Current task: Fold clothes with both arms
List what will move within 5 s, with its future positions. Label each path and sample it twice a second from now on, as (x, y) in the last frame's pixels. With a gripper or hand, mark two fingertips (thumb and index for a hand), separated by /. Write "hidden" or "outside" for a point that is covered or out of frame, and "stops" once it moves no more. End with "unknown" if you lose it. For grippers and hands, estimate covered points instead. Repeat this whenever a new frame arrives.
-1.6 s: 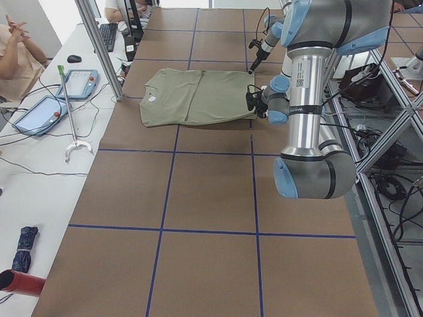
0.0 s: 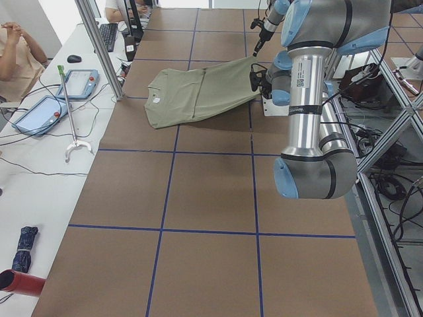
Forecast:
olive green shirt: (198, 93) (201, 96) (204, 99) (199, 100) (196, 101) (195, 101) stops
human hand on the right: (9, 26)/(3, 24) (8, 27)/(2, 26) (7, 29)/(1, 27) (7, 30)/(1, 28) (7, 30)/(2, 28) (7, 28)/(2, 24) (7, 32)/(4, 28) (8, 35)/(5, 32) stops
robot's left gripper: (261, 95)/(261, 94) (265, 71)/(265, 70) (228, 84)/(228, 83) (192, 99)/(192, 98) (177, 115)/(177, 115) (173, 122)/(173, 122) (172, 122)/(173, 122) (174, 119)/(176, 112) (196, 123)/(199, 110) (216, 131)/(218, 118) (221, 130)/(222, 123)
robot's right gripper: (254, 57)/(254, 57) (255, 42)/(255, 42) (229, 47)/(230, 47) (197, 56)/(197, 56) (181, 65)/(181, 65) (176, 66)/(176, 65) (176, 66)/(176, 66) (175, 69)/(178, 65) (176, 68)/(180, 60) stops

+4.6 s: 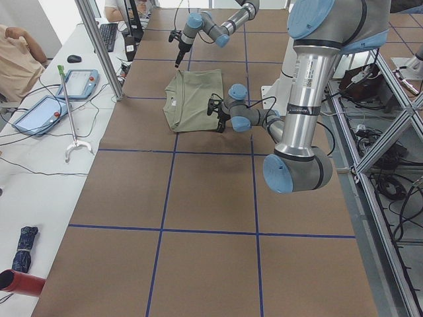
olive green shirt: (195, 101) (193, 104) (191, 106) (189, 109) (179, 115) (169, 122) stops
human hand on the right: (8, 36)/(5, 33) (8, 36)/(5, 33) (8, 36)/(5, 33) (8, 36)/(5, 33) (8, 36)/(5, 33) (8, 35)/(5, 33) (8, 34)/(5, 31) (7, 33)/(5, 30) (9, 31)/(7, 27) (13, 28)/(12, 23) (16, 26)/(17, 20)
robot's left gripper: (217, 131)/(218, 119) (221, 129)/(222, 123) (221, 128)/(221, 128) (194, 141)/(194, 140) (148, 145)/(148, 145) (127, 147)/(128, 146) (124, 144)/(131, 136) (127, 142)/(137, 131) stops
robot's right gripper: (176, 68)/(180, 60) (176, 68)/(180, 60) (177, 68)/(181, 61) (178, 69)/(182, 62) (178, 70)/(182, 62) (178, 70)/(182, 62) (175, 78)/(180, 71) (173, 94)/(178, 87) (176, 99)/(180, 92) (178, 100)/(181, 95) (179, 100)/(180, 97)

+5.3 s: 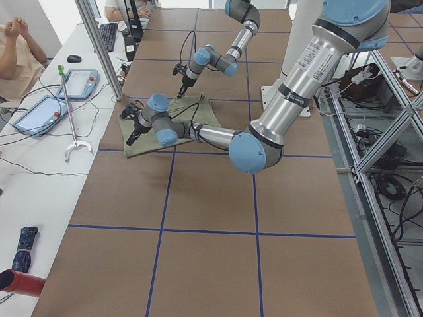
olive green shirt: (169, 124) (180, 114) (189, 107) (191, 105) (193, 103) stops
human hand on the left: (9, 24)/(15, 18) (7, 23)/(7, 19) (5, 24)/(2, 20) (5, 25)/(2, 21) (5, 27)/(1, 23) (5, 29)/(1, 25) (6, 30)/(1, 27) (7, 31)/(1, 28) (7, 31)/(1, 28) (7, 31)/(1, 28) outside
human hand on the right: (18, 24)/(19, 18) (12, 23)/(10, 17) (8, 22)/(3, 18) (8, 24)/(2, 20) (7, 26)/(1, 22) (6, 27)/(1, 24) (6, 28)/(1, 24) (7, 28)/(1, 24) (7, 28)/(1, 24) (7, 28)/(1, 25) (7, 32)/(2, 28)
robot's right gripper: (179, 98)/(179, 98) (189, 89)/(189, 89) (212, 81)/(212, 80) (216, 80)/(216, 79) (215, 78)/(215, 77) (216, 81)/(215, 75) (221, 93)/(218, 84) (226, 94)/(223, 87) (228, 94)/(225, 88) (227, 92)/(226, 89) (227, 86)/(227, 86)

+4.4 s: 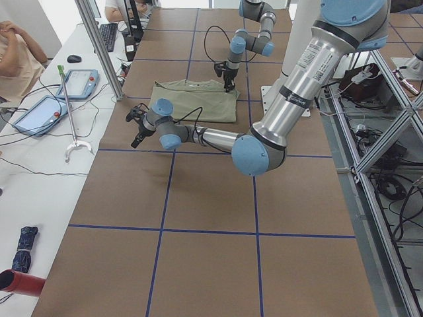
human hand on the left: (7, 31)/(1, 28) outside outside outside outside outside outside outside outside outside (6, 21)/(11, 17)
human hand on the right: (7, 28)/(1, 24) (7, 31)/(2, 28) (7, 34)/(2, 31) (7, 35)/(3, 32) (7, 36)/(3, 32) (7, 36)/(3, 33) (7, 36)/(2, 33) (7, 36)/(2, 32) (8, 31)/(4, 27) (10, 25)/(6, 22) (11, 22)/(7, 18)
robot's left gripper: (134, 146)/(143, 135) (135, 146)/(144, 134) (136, 146)/(145, 134) (137, 146)/(146, 134) (139, 142)/(148, 130) (163, 130)/(169, 115) (209, 113)/(209, 97) (230, 114)/(226, 102) (233, 117)/(229, 106) (234, 119)/(230, 109) (237, 121)/(233, 110)
robot's right gripper: (227, 93)/(225, 89) (227, 87)/(227, 87) (228, 82)/(228, 82) (232, 79)/(232, 79) (232, 82)/(231, 75) (230, 79)/(230, 74) (227, 74)/(229, 71) stops

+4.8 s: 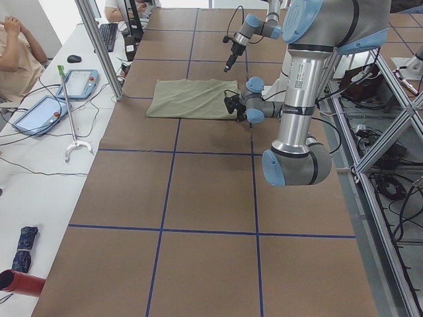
robot's left gripper: (236, 120)/(232, 110) (237, 120)/(233, 111) (234, 114)/(234, 113) (234, 110)/(234, 109) stops
robot's right gripper: (225, 73)/(228, 71) (225, 73)/(228, 71) (222, 77)/(227, 75) (225, 83)/(230, 80) (232, 87)/(237, 83) (232, 88)/(237, 84) (231, 90)/(236, 86) (230, 91)/(236, 87) (229, 92)/(235, 89) (229, 90)/(233, 89) (230, 90)/(231, 89)

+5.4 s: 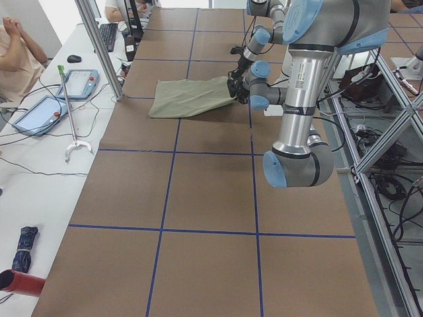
olive green shirt: (194, 96) (203, 98) (208, 100) (202, 102) (197, 104) (194, 103) stops
robot's left gripper: (236, 99)/(236, 98) (245, 84)/(244, 84) (228, 90)/(228, 89) (199, 101)/(199, 100) (183, 108)/(183, 107) (180, 106)/(180, 105) (178, 107)/(177, 106) (174, 109)/(175, 103) (171, 113)/(175, 100) stops
robot's right gripper: (231, 83)/(232, 83) (242, 65)/(243, 64) (228, 68)/(229, 68) (204, 79)/(205, 79) (192, 82)/(193, 82) (187, 81)/(188, 81) (186, 82)/(187, 81) (183, 82)/(188, 77) (188, 87)/(194, 79) (190, 92)/(195, 83) (181, 84)/(184, 74)

